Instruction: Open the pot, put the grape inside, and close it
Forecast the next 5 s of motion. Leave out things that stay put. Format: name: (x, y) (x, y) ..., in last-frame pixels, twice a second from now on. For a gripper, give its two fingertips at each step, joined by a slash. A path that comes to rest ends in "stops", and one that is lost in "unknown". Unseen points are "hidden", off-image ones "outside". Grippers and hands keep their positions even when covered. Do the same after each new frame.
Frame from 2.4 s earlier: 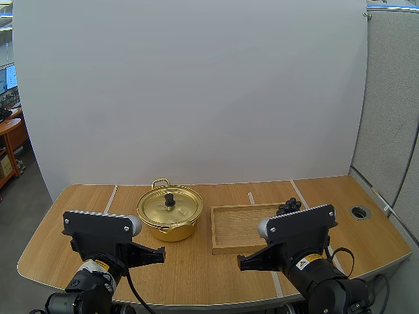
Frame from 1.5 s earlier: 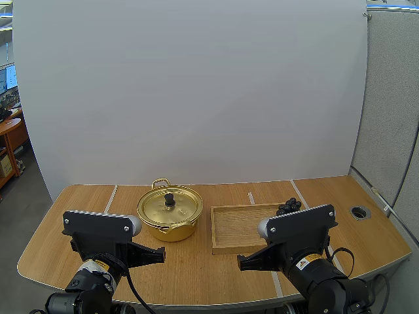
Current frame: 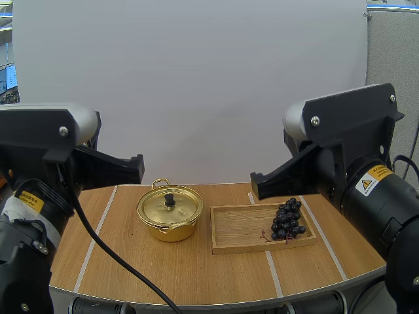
gold pot lid with black knob: (170, 206) (170, 206) (170, 206) (170, 206) (170, 206) (170, 206) (170, 206) (170, 206) (170, 206) (166, 164) (162, 105)
left gripper: (84, 154)/(77, 153) (109, 156)/(103, 155) (134, 159)/(129, 157) (154, 167)/(144, 165) (163, 182)/(145, 180) (171, 190)/(153, 186) (181, 192)/(164, 183) (178, 204)/(162, 196) (174, 202)/(167, 198) (168, 162)/(162, 158) (162, 104)/(156, 100)
right gripper: (306, 164)/(312, 162) (292, 179)/(300, 178) (278, 195)/(288, 194) (267, 205)/(286, 205) (263, 207)/(296, 207) stops

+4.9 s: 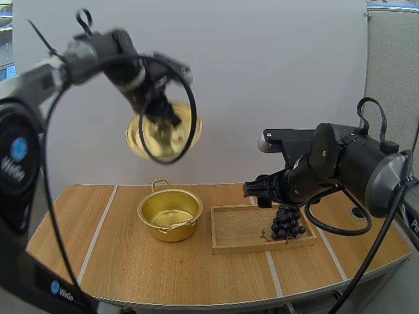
gold pot lid with black knob: (164, 131) (153, 27) (152, 22) stops
bunch of dark grapes: (287, 220) (287, 220) (287, 220) (287, 220) (287, 220) (287, 220) (286, 219) (287, 218) (290, 207) (282, 184) (228, 182)
left gripper: (164, 130)/(158, 126) (151, 26)/(145, 22) (151, 20)/(145, 16) stops
right gripper: (263, 207)/(297, 206) (263, 205)/(297, 205) (275, 201)/(310, 201) (273, 203)/(306, 205) (275, 207)/(305, 211) (278, 214)/(306, 220) (277, 218)/(299, 223) (280, 218)/(294, 222) (283, 206)/(297, 209) (274, 181)/(289, 183) (220, 180)/(235, 178)

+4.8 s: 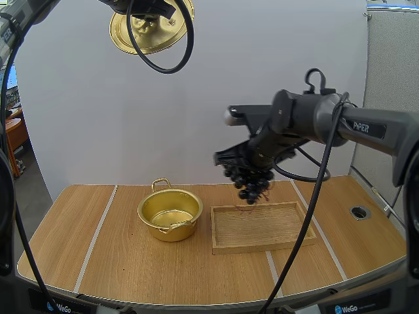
bunch of dark grapes: (250, 181) (204, 183) (185, 189) (179, 197) (175, 203) (174, 209) stops
right gripper: (240, 179)/(257, 177) (196, 182)/(211, 178) (177, 189)/(191, 184) (171, 196)/(185, 192) (169, 201)/(183, 196) (163, 188)/(186, 179) (170, 188)/(186, 181) (181, 191)/(184, 190) (182, 199)/(185, 198) (181, 209)/(185, 207) (173, 187)/(176, 185)

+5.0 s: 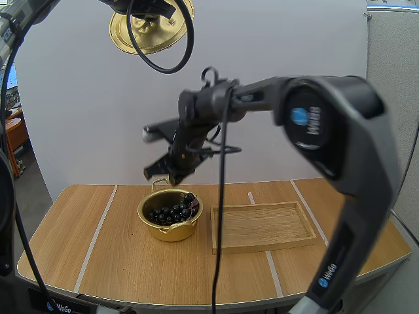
gold pot lid with black knob: (152, 22) (152, 22) (152, 24) (152, 27) (152, 30) (154, 53) (159, 96) (164, 154) (172, 187) (176, 197) (178, 198)
left gripper: (151, 20)/(145, 16) (151, 20)/(145, 16) (151, 22)/(145, 18) (151, 25)/(146, 21) (152, 27)/(146, 24) (156, 49)/(150, 45) (162, 92)/(156, 88) (168, 150)/(162, 146) (175, 183)/(169, 179) (179, 193)/(172, 189) (182, 194)/(173, 190)
right gripper: (172, 185)/(175, 184) (199, 150)/(203, 148) (224, 174)/(229, 172) (250, 197)/(254, 196) (275, 221)/(280, 219) stops

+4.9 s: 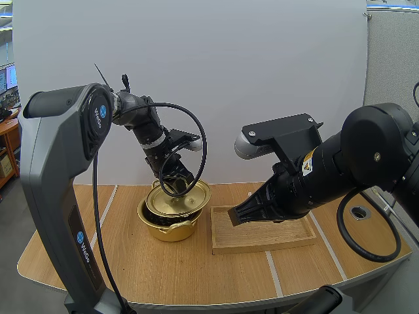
left gripper: (181, 194)/(174, 190) (185, 198)/(168, 190) (183, 183)/(166, 174) (175, 160)/(157, 151) (176, 168)/(158, 158) (179, 183)/(162, 173) (180, 197)/(164, 187) (183, 201)/(166, 192) (181, 199)/(174, 194) (175, 196)/(168, 191) (171, 196)/(164, 191)

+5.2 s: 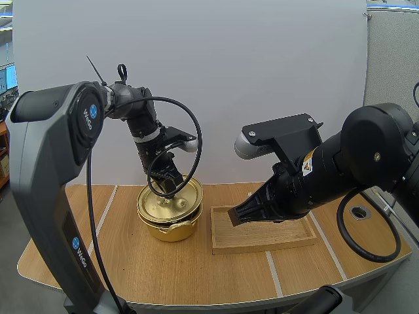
left gripper: (170, 197)/(163, 192) (172, 200)/(164, 195) (173, 202)/(165, 197) (176, 181)/(164, 173) (173, 136)/(155, 128) (160, 83)/(139, 78) (108, 35)/(82, 29) (103, 60)/(64, 57) (109, 105)/(56, 105) (112, 148)/(64, 148) (116, 192)/(73, 191)
right gripper: (275, 221)/(280, 219) (275, 221)/(280, 219) (275, 221)/(280, 219) (275, 221)/(280, 219) (275, 221)/(280, 219) (275, 221)/(280, 219) (275, 221)/(280, 219) (281, 196)/(286, 194) (288, 164)/(294, 164) (297, 159)/(305, 159) (306, 154)/(317, 155)

